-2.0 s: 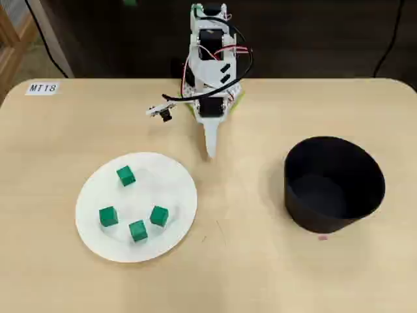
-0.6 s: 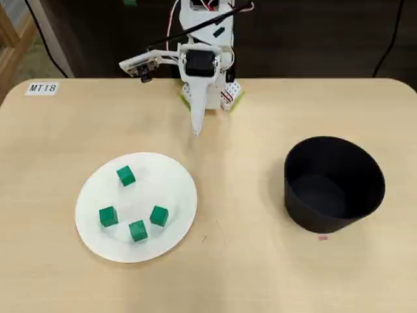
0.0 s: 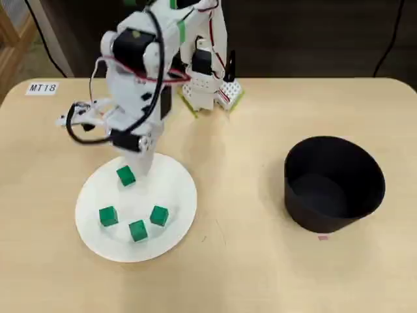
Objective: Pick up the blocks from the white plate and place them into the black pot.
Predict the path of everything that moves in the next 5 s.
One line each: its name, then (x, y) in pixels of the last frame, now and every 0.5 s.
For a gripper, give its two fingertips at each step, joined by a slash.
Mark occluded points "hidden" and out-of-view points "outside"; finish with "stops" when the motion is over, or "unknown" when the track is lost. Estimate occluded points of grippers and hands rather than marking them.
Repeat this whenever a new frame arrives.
green cube: (108, 217) (108, 217) (108, 217) (108, 217) (108, 217) (108, 217) (109, 218) (118, 228) (236, 231) (290, 182) (354, 134)
gripper: (143, 176)/(143, 176) (106, 178)/(106, 178) (122, 188)/(122, 188) (126, 200)/(106, 209) (116, 205)/(91, 214) (117, 206)/(94, 214) (121, 210)/(109, 214) (91, 230)/(78, 234) (259, 238)/(268, 245) (294, 180)/(304, 186) (346, 144)/(359, 144)

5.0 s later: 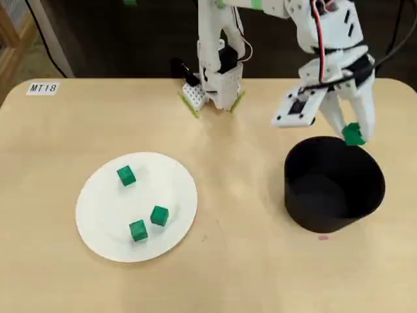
green cube: (354, 134) (331, 164) (315, 211) (310, 202) stops
green cube: (138, 231) (138, 231) (138, 231) (138, 231) (138, 231) (138, 231) (138, 231) (138, 231) (138, 232) (145, 229) (159, 220)
gripper: (346, 144)/(359, 144) (328, 169)/(339, 172) (319, 172)/(345, 181) (226, 169)/(226, 169) (159, 171)/(159, 171) (144, 193)/(144, 193) (138, 211)/(138, 224) (138, 218)/(138, 236) (137, 226)/(136, 246) (137, 232)/(137, 240) (138, 225)/(137, 232)

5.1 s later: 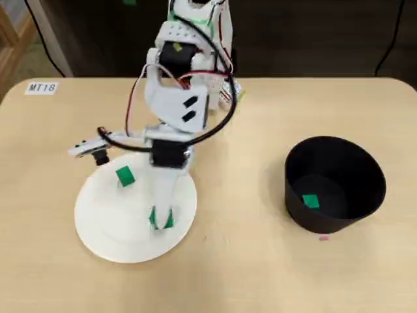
green cube: (162, 218) (286, 172) (331, 153) (341, 169) (341, 203) (341, 209) stops
gripper: (158, 221)/(157, 227) (288, 175)/(293, 178) (330, 158)/(340, 161) (339, 165)/(362, 171) (301, 171)/(301, 171) (160, 172)/(160, 172) (166, 205)/(166, 205) (156, 214)/(152, 225) (160, 209)/(154, 230) (160, 213)/(153, 236) (159, 202)/(153, 220)

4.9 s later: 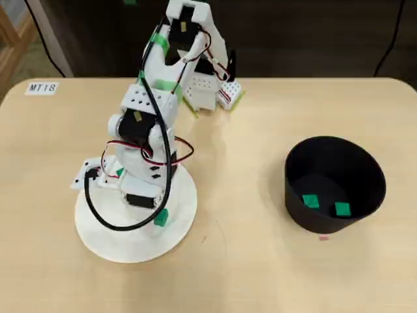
green cube: (159, 216) (159, 216) (159, 216) (159, 216) (160, 214) (162, 213) (338, 156) (342, 168) (338, 174) (331, 179) (328, 181)
gripper: (160, 204)/(154, 223) (151, 197)/(145, 213) (161, 195)/(153, 218) (166, 200)/(159, 223) (165, 208)/(162, 217) (165, 216)/(163, 223) (336, 160)/(347, 163) (340, 163)/(350, 167) (333, 164)/(337, 166) (202, 196)/(202, 196) (122, 140)/(122, 140)

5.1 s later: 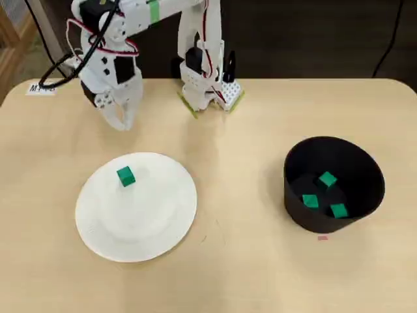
green cube: (126, 175) (126, 175) (126, 175) (127, 176) (129, 175) (142, 173) (230, 167) (330, 138) (343, 155) (334, 180) (330, 196)
gripper: (125, 130)/(125, 130) (129, 147)/(129, 147) (130, 163)/(114, 170) (141, 163)/(119, 175) (141, 167)/(120, 179) (128, 172)/(119, 176) (186, 186)/(182, 190) (323, 146)/(332, 148) (343, 165)/(353, 165) (322, 173)/(343, 176) (227, 170)/(228, 170)

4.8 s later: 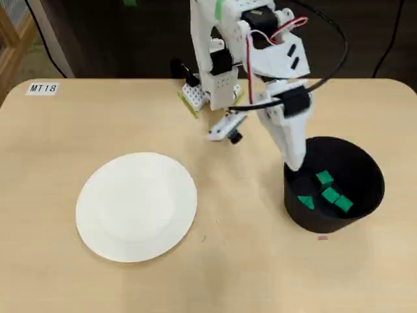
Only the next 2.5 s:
gripper: (295, 170)/(295, 170) (208, 153)/(208, 153) (210, 156)/(210, 156) (210, 162)/(210, 162) stops

